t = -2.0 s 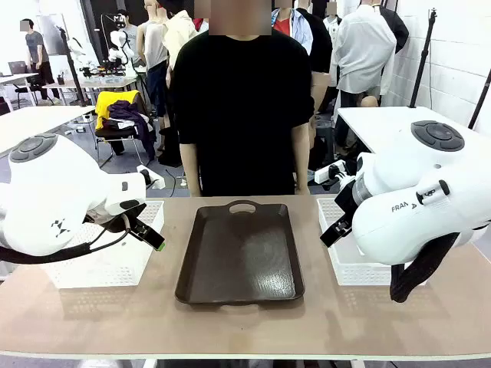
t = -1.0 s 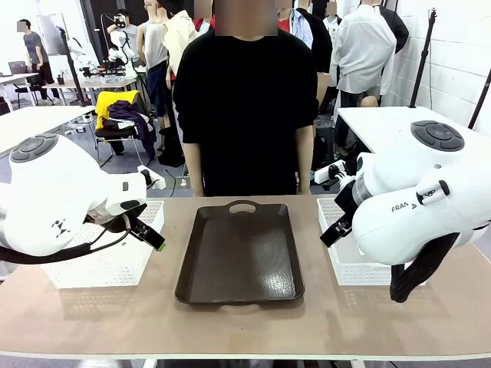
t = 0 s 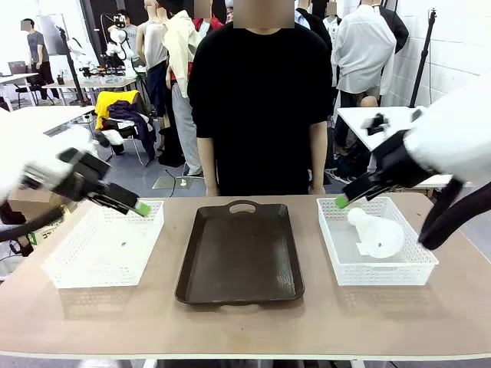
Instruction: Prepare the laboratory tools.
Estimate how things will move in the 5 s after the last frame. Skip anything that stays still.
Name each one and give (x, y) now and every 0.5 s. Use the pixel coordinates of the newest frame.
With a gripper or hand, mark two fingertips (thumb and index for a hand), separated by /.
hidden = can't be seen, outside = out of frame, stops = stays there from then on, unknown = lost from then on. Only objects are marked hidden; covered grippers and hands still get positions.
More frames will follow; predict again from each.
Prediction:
hand on the left: (219, 200)/(215, 212) (219, 200)/(215, 212) (219, 201)/(215, 213) (219, 201)/(215, 213) (226, 200)/(222, 213) (233, 199)/(229, 211) (234, 199)/(230, 211) (232, 198)/(228, 210) (226, 197)/(222, 209) stops
hand on the right: (310, 196)/(315, 208) (311, 197)/(316, 208) (311, 197)/(316, 209) (311, 197)/(316, 209) (327, 177)/(332, 183) (341, 166)/(354, 181) (336, 170)/(348, 195) (333, 169)/(344, 193) (328, 166)/(340, 191) (328, 163)/(341, 186) (326, 157)/(338, 179)
robot's left gripper: (149, 216)/(129, 212) (101, 184)/(100, 202) (92, 186)/(92, 210) stops
robot's right gripper: (362, 199)/(336, 206) (397, 204)/(381, 192) (405, 199)/(404, 178) (406, 205)/(406, 183) (408, 206)/(408, 184) (408, 206)/(408, 184) (409, 206)/(408, 184) (409, 206)/(408, 184) (409, 206)/(408, 184) (416, 198)/(412, 179) (413, 177)/(392, 172)

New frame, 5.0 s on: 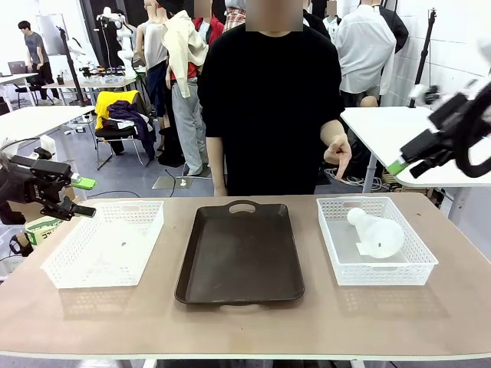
hand on the right: (326, 157)/(338, 179) (325, 158)/(337, 180) (325, 159)/(331, 178) (322, 180)/(329, 194) (321, 193)/(327, 204) stops
robot's right gripper: (413, 177)/(392, 172) (389, 190)/(363, 200) (373, 199)/(348, 209) (373, 211)/(348, 220) (373, 217)/(349, 225) (372, 219)/(347, 227) (367, 223)/(351, 228) stops

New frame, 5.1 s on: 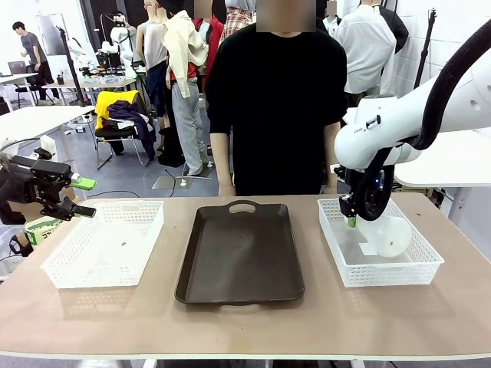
translucent plastic conical flask: (385, 232) (393, 223) (400, 215) (401, 216) (394, 214) (355, 200) (297, 201) (261, 212) (256, 218) (251, 224) (250, 225)
hand on the left: (235, 195)/(229, 207) (241, 186)/(235, 197) (247, 176)/(241, 186) (246, 183)/(239, 195) (244, 185)/(236, 198) (239, 185)/(232, 198) (207, 181)/(192, 191) (179, 169)/(157, 170) (188, 152)/(165, 138) (197, 135)/(173, 107) (197, 137)/(176, 107)
robot's right gripper: (366, 223)/(352, 227) (366, 211)/(351, 214) (379, 203)/(363, 206) (380, 206)/(364, 209) (379, 204)/(362, 207) (338, 185)/(321, 188) (271, 189)/(255, 192) (240, 208)/(224, 212) (236, 213)/(221, 217) stops

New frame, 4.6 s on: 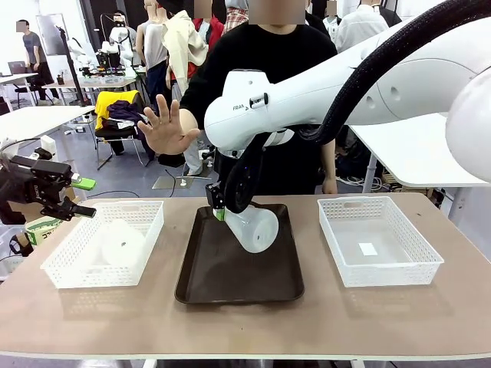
translucent plastic conical flask: (250, 225) (250, 225) (250, 225) (250, 225) (250, 225) (250, 225) (250, 225) (250, 225) (250, 216) (248, 201) (246, 196)
hand on the left: (199, 132)/(175, 100) (197, 139)/(176, 109) (193, 149)/(172, 124) (180, 172)/(143, 170) (181, 178)/(138, 187) (175, 190)/(149, 181) (179, 193)/(152, 189) (181, 193)/(154, 202) (179, 185)/(157, 204) (193, 178)/(175, 190) (218, 181)/(212, 189)
hand on the right: (322, 189)/(327, 200) (318, 189)/(323, 199) (316, 189)/(320, 199) (318, 189)/(322, 200) (319, 190)/(323, 201) (326, 190)/(331, 201) (327, 191)/(331, 202) (326, 192)/(331, 203) (324, 193)/(328, 203) (318, 193)/(322, 204) (313, 193)/(318, 205)
robot's right gripper: (235, 215)/(220, 219) (235, 215)/(220, 219) (235, 215)/(220, 219) (235, 215)/(220, 219) (235, 215)/(220, 219) (235, 215)/(220, 219) (235, 215)/(220, 219) (235, 215)/(220, 219) (234, 209)/(220, 214) (229, 188)/(220, 193) (220, 176)/(216, 181)

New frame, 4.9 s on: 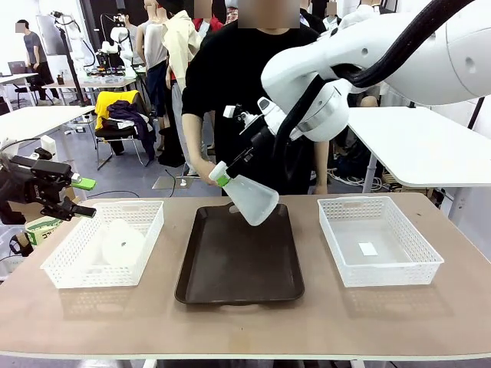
translucent plastic conical flask: (248, 195) (240, 196) (232, 196) (231, 197) (232, 204) (237, 205) (237, 206) (236, 208) (236, 205) (239, 206) (242, 209)
hand on the left: (218, 179)/(213, 187) (216, 188)/(211, 198) (214, 197)/(210, 209) (209, 202)/(205, 213) (205, 203)/(201, 215) stops
hand on the right: (314, 193)/(318, 205) (311, 194)/(316, 205) (309, 194)/(313, 205) (302, 193)/(307, 205) (296, 193)/(300, 205) stops
robot's right gripper: (224, 178)/(218, 183) (212, 168)/(212, 178) (217, 170)/(220, 181) (217, 171)/(220, 182) (217, 180)/(219, 192) (228, 181)/(230, 192) (229, 182)/(230, 192) (227, 182)/(229, 193) (230, 180)/(232, 196) (234, 176)/(235, 192) (239, 179)/(239, 194)

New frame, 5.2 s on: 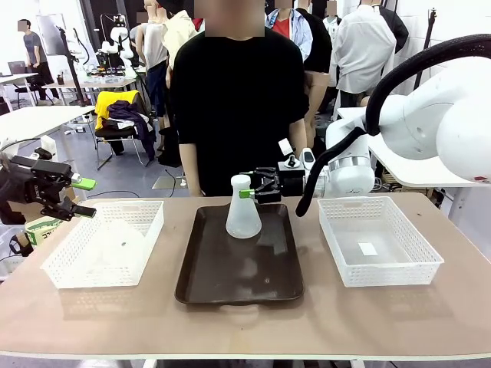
hand on the left: (204, 206)/(200, 218) (203, 207)/(199, 219) (205, 207)/(201, 219) (210, 204)/(206, 216) (217, 201)/(213, 213) (214, 197)/(209, 209) (179, 185)/(170, 197) (144, 173)/(131, 186) (135, 176)/(119, 192) (137, 177)/(120, 194) (140, 177)/(123, 193)
hand on the right: (293, 193)/(298, 205) (292, 192)/(297, 204) (295, 193)/(300, 205) (301, 192)/(305, 204) (307, 191)/(311, 202) (312, 190)/(317, 202) (317, 191)/(321, 202) (321, 192)/(326, 203) stops
robot's left gripper: (94, 188)/(94, 213) (94, 188)/(94, 213) (94, 188)/(94, 213) (94, 188)/(94, 213) (94, 188)/(94, 213) (94, 188)/(94, 213) (94, 188)/(94, 213) (94, 188)/(94, 213) (94, 188)/(94, 213) (94, 188)/(94, 213) (99, 179)/(96, 200)
robot's right gripper: (239, 178)/(239, 193) (239, 178)/(239, 193) (244, 176)/(243, 191) (271, 172)/(266, 185) (296, 161)/(287, 174) stops

